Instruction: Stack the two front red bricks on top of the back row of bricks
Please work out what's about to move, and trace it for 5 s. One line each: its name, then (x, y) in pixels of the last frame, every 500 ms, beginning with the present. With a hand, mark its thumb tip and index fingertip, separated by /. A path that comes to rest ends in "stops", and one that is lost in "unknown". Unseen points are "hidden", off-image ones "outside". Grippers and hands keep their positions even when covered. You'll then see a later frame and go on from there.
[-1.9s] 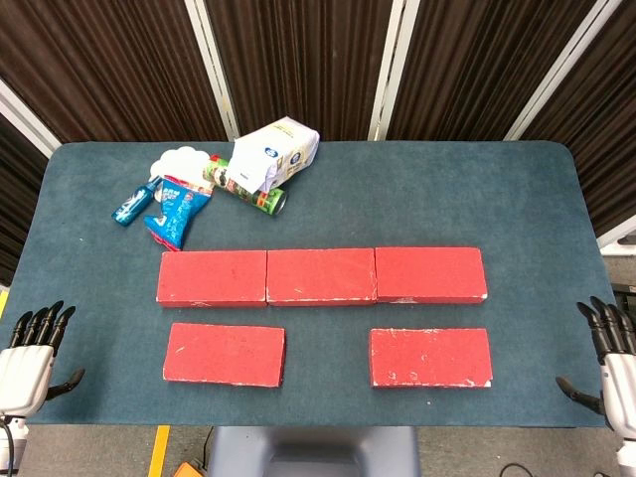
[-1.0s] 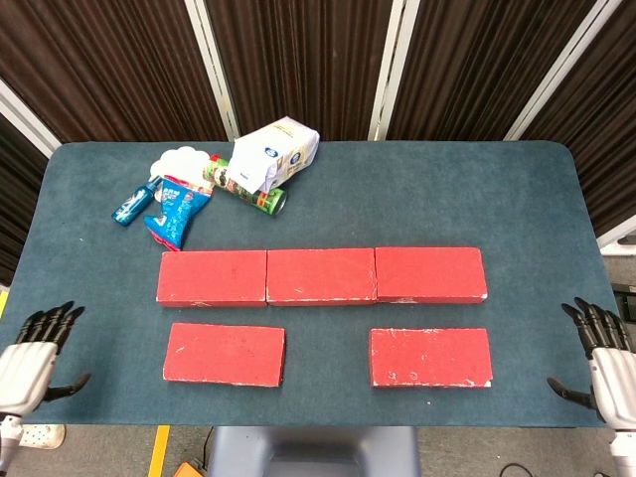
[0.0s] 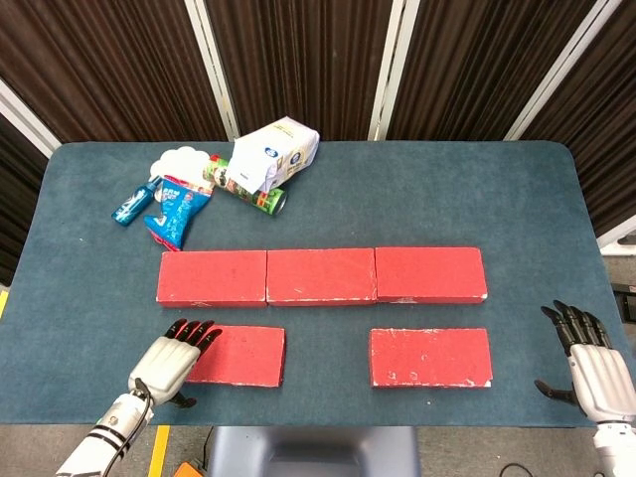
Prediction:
red brick: (225, 355) (225, 355) (225, 355) (225, 355) (225, 355) (225, 355) (224, 354) (223, 352) (221, 350) (200, 343) (216, 316)
left robot hand: (196, 400)/(222, 330) (214, 400)/(238, 330) (225, 397)/(247, 328) (228, 390)/(248, 322) (225, 387)/(247, 320) (223, 386)/(244, 319) (220, 385)/(238, 319) (217, 383)/(234, 318) (213, 382)/(230, 317) (193, 378)/(203, 311) (206, 350)/(221, 280)

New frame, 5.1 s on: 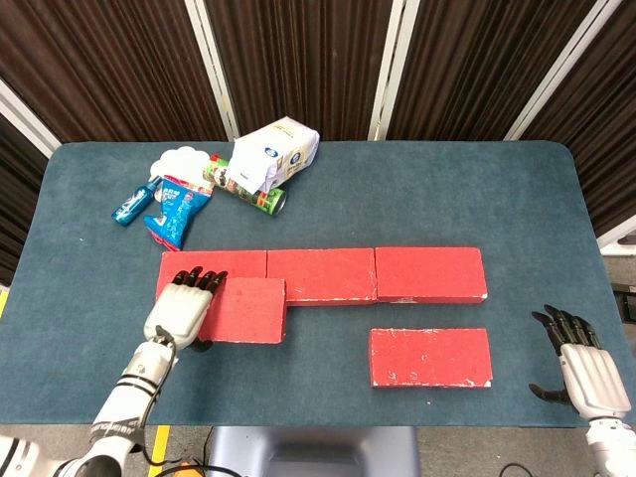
red brick: (222, 310) (252, 285) (266, 269) (273, 273) (274, 273) (272, 273) stops
left robot hand: (211, 344)/(227, 272) (245, 318)/(260, 250) (260, 300)/(269, 234) (267, 302)/(276, 238) (268, 301)/(276, 239) (267, 302)/(275, 240) stops

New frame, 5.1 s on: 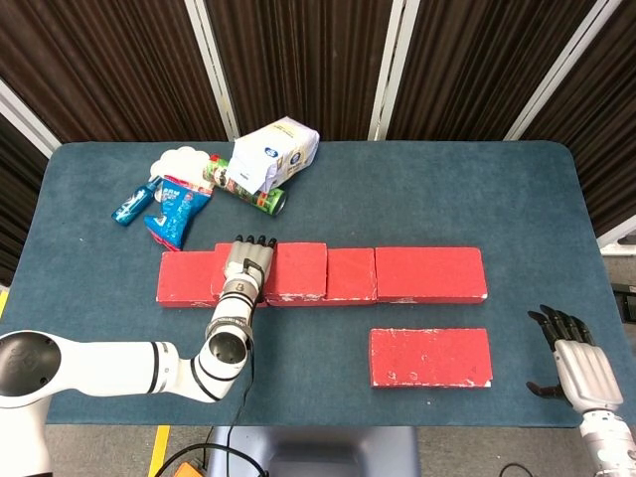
left robot hand: (262, 301)/(274, 240) (262, 301)/(274, 240) (263, 301)/(274, 239) (263, 301)/(274, 239) (260, 301)/(271, 240) (260, 302)/(271, 240) (260, 303)/(270, 240) (260, 301)/(271, 236) (258, 306)/(272, 239) (223, 265)/(237, 194) (97, 309)/(93, 241)
right robot hand: (527, 383)/(528, 312) (526, 383)/(528, 312) (526, 383)/(528, 312) (526, 383)/(527, 312) (525, 383)/(527, 312) (525, 383)/(527, 312) (525, 383)/(527, 312) (524, 383)/(526, 313) (524, 384)/(526, 313) (524, 384)/(527, 313) (514, 383)/(516, 311)

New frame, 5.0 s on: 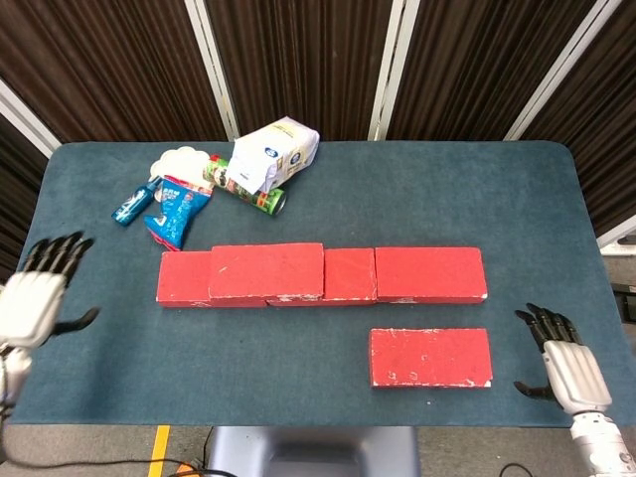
red brick with white chips: (430, 358) (430, 358) (430, 358) (430, 358) (430, 357) (427, 356) (427, 337) (435, 287) (407, 268) (394, 270) (389, 271)
left robot hand: (97, 309)/(93, 241) (56, 354)/(47, 287) (62, 367)/(45, 301) (66, 369)/(48, 304) stops
right robot hand: (514, 383)/(516, 311) (457, 391)/(439, 314) (444, 397)/(416, 326) (441, 393)/(413, 323) (435, 391)/(409, 324) (430, 390)/(403, 325) (428, 371)/(404, 305) (433, 323)/(412, 254) (407, 301)/(383, 236) (395, 301)/(369, 239) (391, 301)/(366, 240)

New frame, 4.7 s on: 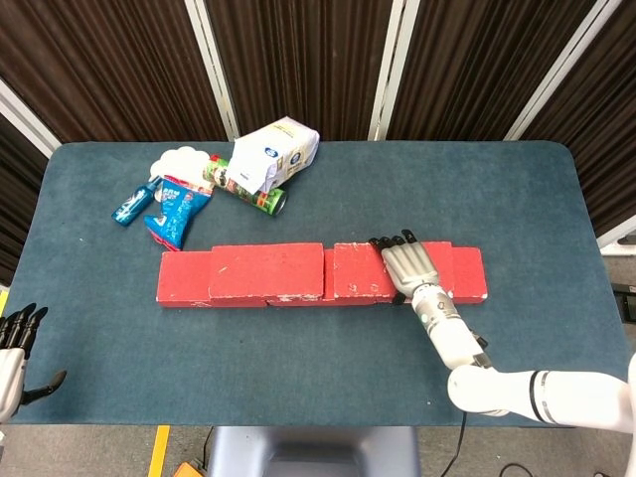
red brick with white chips: (394, 271) (387, 270) (384, 270) (383, 270) (378, 270) stops
right robot hand: (394, 302)/(369, 241) (389, 301)/(364, 240) (386, 301)/(361, 241) (384, 301)/(360, 240) (380, 301)/(356, 241) (380, 301)/(356, 240) stops

